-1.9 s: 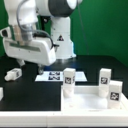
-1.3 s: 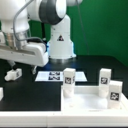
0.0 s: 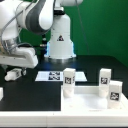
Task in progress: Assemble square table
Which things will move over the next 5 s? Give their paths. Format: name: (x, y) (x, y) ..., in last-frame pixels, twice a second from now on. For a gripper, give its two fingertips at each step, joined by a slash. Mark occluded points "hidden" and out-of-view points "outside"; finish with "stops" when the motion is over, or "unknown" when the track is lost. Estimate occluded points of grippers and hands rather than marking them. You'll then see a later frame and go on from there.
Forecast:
white table leg with tags: (14, 74) (22, 74) (29, 74) (32, 74) (34, 73) (40, 74) (38, 74) (36, 75) (32, 74) (31, 76) (34, 80)
gripper: (8, 72)/(22, 74) (12, 72)/(18, 73) (26, 72)/(32, 74) (29, 72)/(36, 73) (31, 72)/(38, 72) (35, 73)/(42, 71) (36, 75)/(39, 72) (33, 74)/(34, 72) (32, 74)/(29, 71) (35, 76)/(29, 73) (38, 82)/(30, 77)

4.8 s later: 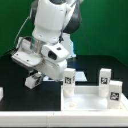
gripper: (38, 81)/(32, 77) (40, 82)/(27, 74) (35, 73)/(30, 64) (29, 72)/(31, 64) (24, 70)/(37, 67) (18, 73)/(37, 74) (18, 74)/(37, 77) (22, 70)/(35, 73) (27, 67)/(39, 71) (25, 69)/(37, 73) (30, 77)/(42, 83)

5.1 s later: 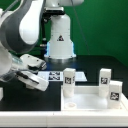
white table leg with tags: (35, 82) (35, 80) (31, 74) (32, 71) (36, 68) (51, 73) (65, 77) (67, 82) (70, 87) (73, 91) (74, 91)
gripper: (30, 79)/(42, 85) (33, 81)/(38, 84) (27, 72)/(33, 74) (28, 73)/(35, 74) (26, 68)/(34, 68) (55, 70)/(65, 70) (61, 73)/(71, 73) (66, 77)/(77, 78) (64, 84)/(75, 85) (68, 89)/(79, 90) (67, 89)/(80, 91)

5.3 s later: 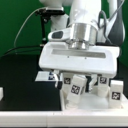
white table leg with tags: (76, 91) (76, 91) (76, 91) (75, 91) (72, 91) (69, 92) (67, 92) (66, 93) (66, 93) (67, 93) (69, 93)
white square tabletop: (94, 100) (94, 100) (94, 100) (94, 100) (93, 100) (92, 100) (91, 100) (91, 100) (91, 100) (93, 100) (94, 100)
gripper: (61, 88)/(86, 91) (61, 83)/(87, 85) (62, 86)/(87, 89) (66, 87)/(83, 89) (69, 87)/(76, 89) (68, 87)/(68, 90) (65, 85)/(70, 90) (62, 82)/(76, 85) (57, 87)/(82, 88) (62, 88)/(77, 89) (70, 87)/(74, 90)

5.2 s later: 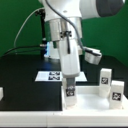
white table leg with tags: (70, 93) (70, 93) (70, 93) (71, 93) (72, 93) (72, 93) (71, 93) (71, 93) (72, 93) (73, 93) (73, 93)
gripper: (71, 87)/(72, 90) (71, 87)/(74, 91) (61, 86)/(80, 90) (61, 87)/(88, 87) (68, 86)/(78, 88) (69, 86)/(71, 89) (67, 86)/(74, 90) (60, 86)/(80, 89) (60, 88)/(86, 88) (68, 87)/(76, 89) (72, 86)/(71, 89)

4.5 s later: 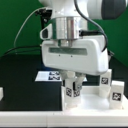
white table leg with tags: (73, 93) (73, 93) (73, 93) (72, 94) (72, 94) (72, 94) (71, 94) (71, 94) (71, 94) (69, 94) (71, 94)
gripper: (68, 87)/(76, 89) (72, 86)/(71, 89) (68, 86)/(77, 91) (62, 88)/(82, 91) (63, 90)/(83, 91) (68, 90)/(77, 91) (69, 89)/(71, 92) (62, 87)/(80, 90) (56, 88)/(82, 87) (61, 88)/(77, 87) (68, 87)/(78, 89)

